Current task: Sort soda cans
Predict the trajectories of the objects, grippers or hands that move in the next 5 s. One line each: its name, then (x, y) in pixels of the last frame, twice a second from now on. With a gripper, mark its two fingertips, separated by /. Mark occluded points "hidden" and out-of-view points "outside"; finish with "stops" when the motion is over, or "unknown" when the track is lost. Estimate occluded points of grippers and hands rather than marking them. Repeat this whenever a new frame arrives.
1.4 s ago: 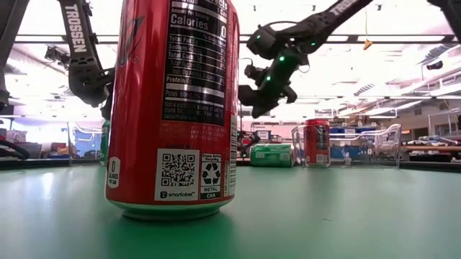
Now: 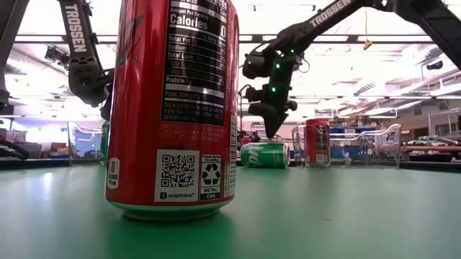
green Sprite can: (265, 155) (265, 155) (265, 155) (265, 155) (271, 155) (279, 155) (273, 147) (263, 103) (255, 88) (249, 115) (241, 134)
robot's left gripper: (212, 128)/(212, 128) (212, 127)/(212, 127) (211, 127)/(211, 127) (211, 126)/(211, 126) (210, 125)/(210, 125) (209, 124)/(209, 124) (209, 124)/(209, 124) (213, 80)/(213, 80) (208, 62)/(208, 62) (206, 63)/(206, 62) (205, 65)/(205, 65)
robot's right gripper: (267, 137)/(269, 136) (257, 133)/(260, 133) (250, 133)/(256, 134) (254, 157)/(259, 156) (262, 161)/(265, 161) (264, 156)/(267, 158) (266, 174)/(265, 172) (246, 110)/(249, 114) (226, 38)/(233, 50) (228, 87)/(239, 97) (217, 125)/(229, 130)

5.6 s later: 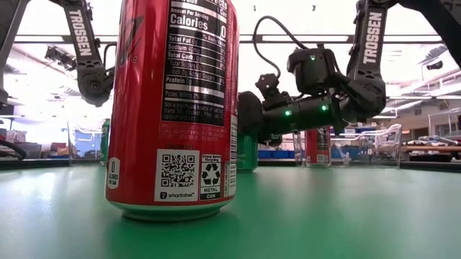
robot's left gripper: (207, 89)/(207, 89) (214, 91)/(205, 81) (217, 101)/(202, 82) (216, 117)/(205, 103) (213, 138)/(205, 127) (223, 144)/(216, 132) (235, 147)/(228, 136) (238, 153)/(231, 142) (237, 135)/(230, 124) (219, 100)/(219, 90) (166, 100)/(180, 98)
robot's right gripper: (214, 127)/(230, 135) (213, 128)/(226, 134) (213, 120)/(227, 129) (220, 93)/(233, 103) (245, 89)/(252, 99) (265, 125)/(269, 128) (248, 152)/(249, 152) (242, 143)/(242, 143) (239, 140)/(239, 140) (239, 129)/(239, 129) (239, 128)/(239, 128)

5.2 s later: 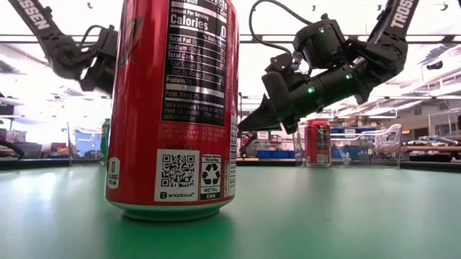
robot's left gripper: (156, 111)/(171, 109) (148, 121)/(165, 120) (151, 125)/(167, 123) (152, 127)/(169, 125) (161, 122)/(176, 121) (164, 122)/(180, 121) (160, 116)/(176, 117) (156, 104)/(171, 104) (159, 71)/(169, 67) (169, 55)/(169, 52) (167, 50)/(167, 49)
robot's right gripper: (239, 128)/(239, 128) (238, 126)/(238, 126) (238, 126)/(238, 126) (238, 126)/(238, 126) (238, 126)/(238, 126) (238, 126)/(238, 126) (238, 126)/(238, 126) (238, 126)/(238, 126) (236, 104)/(237, 105) (225, 72)/(225, 74) outside

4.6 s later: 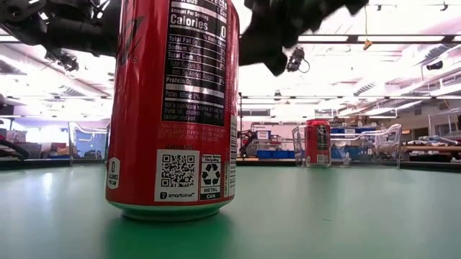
red cola can: (174, 105) (174, 105) (174, 105) (175, 105) (176, 105) (176, 105) (180, 99) (217, 70) (264, 32) (332, 58) (351, 98)
robot's left gripper: (169, 51)/(169, 50) (167, 51)/(167, 50) (166, 55)/(166, 55) (165, 61)/(165, 60) (165, 62)/(164, 61) (165, 62)/(164, 62) (165, 63)/(164, 62) (165, 64)/(165, 63) (165, 64)/(165, 63) stops
robot's right gripper: (226, 58)/(226, 63) outside outside outside/(198, 2) outside/(190, 8) outside/(197, 59) (159, 3)/(190, 81) (207, 21)/(222, 55) (255, 13)/(270, 25) (320, 47)/(338, 48) (337, 87)/(358, 88)

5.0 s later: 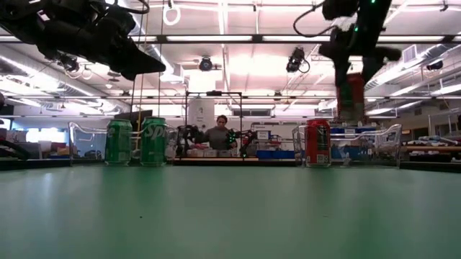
red cola can: (351, 98) (355, 123) (357, 140) (357, 141) (356, 143) (356, 143) (356, 143) (353, 143) (351, 142) (363, 142) (364, 142)
red cola can: (318, 143) (318, 143) (318, 143) (318, 143) (318, 143) (318, 143) (318, 143) (316, 143) (316, 141) (330, 140) (333, 140)
robot's left gripper: (165, 67)/(165, 67) (164, 70)/(164, 70) (164, 71)/(164, 70) (164, 72)/(163, 71) (163, 74)/(163, 73) stops
robot's right gripper: (337, 87)/(358, 88) (337, 119)/(357, 120) (342, 128)/(364, 129) (340, 128)/(364, 129) (334, 109)/(357, 112) (304, 88)/(316, 94) (297, 121)/(305, 121) (299, 130)/(303, 130) (301, 127)/(301, 127) (330, 114)/(331, 115) (336, 101)/(341, 104)

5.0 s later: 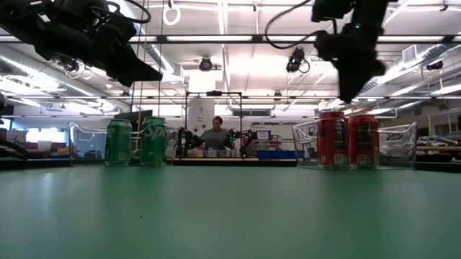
red cola can: (364, 142) (364, 142) (364, 142) (343, 142) (328, 142) (327, 142) (328, 142) (348, 141) (354, 140) (332, 141) (327, 142)
red cola can: (333, 140) (333, 140) (333, 140) (328, 140) (324, 140) (323, 140) (325, 140) (345, 138) (353, 137) (345, 138) (344, 139)
clear plastic bin: (354, 145) (354, 145) (354, 145) (335, 145) (322, 145) (322, 145) (323, 145) (342, 143) (347, 143) (339, 143) (338, 143)
robot's right gripper: (341, 101)/(346, 103) (414, 105)/(415, 105) (428, 127)/(428, 127) (386, 133)/(386, 133) (331, 102)/(333, 102) (313, 92)/(318, 95) (322, 122)/(327, 122) (359, 123)/(359, 123) (369, 121)/(369, 121) (376, 118)/(375, 118) (380, 116)/(373, 114)

